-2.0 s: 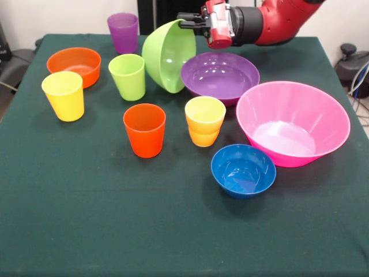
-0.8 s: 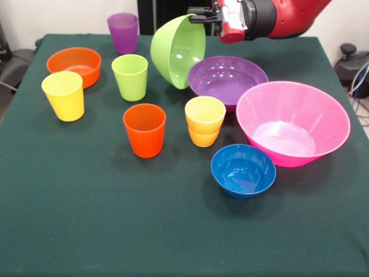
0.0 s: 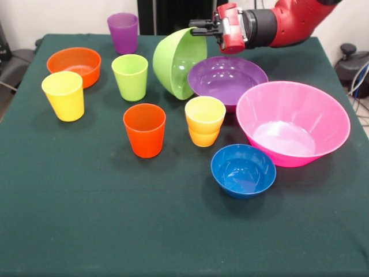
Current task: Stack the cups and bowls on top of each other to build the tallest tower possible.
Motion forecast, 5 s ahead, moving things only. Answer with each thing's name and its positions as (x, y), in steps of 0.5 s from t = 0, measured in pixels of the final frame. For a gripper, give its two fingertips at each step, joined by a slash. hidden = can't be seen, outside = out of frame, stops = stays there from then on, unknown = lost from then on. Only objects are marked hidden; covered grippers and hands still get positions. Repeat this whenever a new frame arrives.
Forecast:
green bowl: (180, 63) (180, 62) (182, 63) (182, 63) (180, 63) (181, 64) (183, 65) (184, 64) (187, 63) stops
gripper: (191, 29)/(191, 29) (192, 28)/(192, 28) (195, 29)/(195, 29) (196, 30)/(196, 30) (193, 30)/(193, 30) (200, 33)/(200, 33) (204, 35)/(204, 35) (203, 32)/(203, 32) (209, 35)/(209, 35) stops

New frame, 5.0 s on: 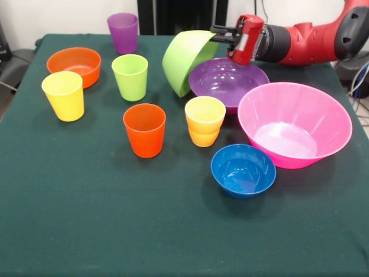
green bowl: (189, 62) (191, 59) (197, 54) (198, 55) (196, 56) (193, 58) (200, 68) (202, 73) (204, 71) (205, 68) (205, 65)
gripper: (211, 35)/(211, 35) (214, 36)/(214, 36) (218, 35)/(218, 35) (218, 40)/(218, 40) (217, 42)/(217, 42) (211, 43)/(211, 43) (210, 53)/(218, 37) (212, 54)/(219, 39) (214, 55)/(221, 40) (220, 54)/(225, 39) (224, 56)/(228, 41)

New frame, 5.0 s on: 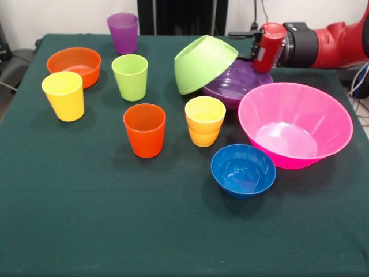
green bowl: (205, 65) (206, 63) (208, 60) (210, 58) (211, 55) (212, 54) (219, 50) (229, 44) (231, 48) stops
gripper: (224, 56)/(228, 41) (226, 54)/(229, 40) (229, 55)/(231, 41) (231, 56)/(232, 43) (232, 56)/(233, 43) (236, 58)/(235, 45) (245, 55)/(242, 42) (266, 46)/(262, 33) (272, 42)/(268, 29) (266, 43)/(262, 30) (267, 24)/(264, 9)

